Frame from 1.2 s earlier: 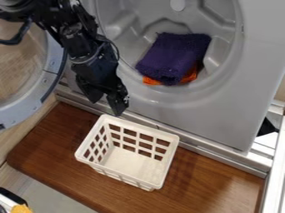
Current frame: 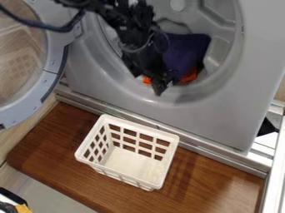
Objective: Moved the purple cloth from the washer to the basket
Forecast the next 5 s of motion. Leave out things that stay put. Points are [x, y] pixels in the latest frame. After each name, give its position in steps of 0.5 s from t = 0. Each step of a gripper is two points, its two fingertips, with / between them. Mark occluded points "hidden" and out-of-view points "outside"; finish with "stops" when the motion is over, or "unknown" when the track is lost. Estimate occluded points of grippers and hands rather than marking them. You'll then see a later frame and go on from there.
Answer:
purple cloth: [174, 57] [174, 57] [174, 60] [173, 62] [172, 63] [166, 55] [151, 48] [133, 68] [117, 102] [120, 119] [122, 136]
black robot gripper: [136, 77]/[158, 95] [152, 59]/[175, 74] [163, 67]/[184, 81] [170, 77]/[181, 84] [172, 81]/[178, 85] [166, 70]/[171, 73] [151, 59]/[156, 62] [133, 80]/[138, 82] [119, 114]/[124, 116] [119, 124]/[132, 132] [119, 135]/[140, 147]

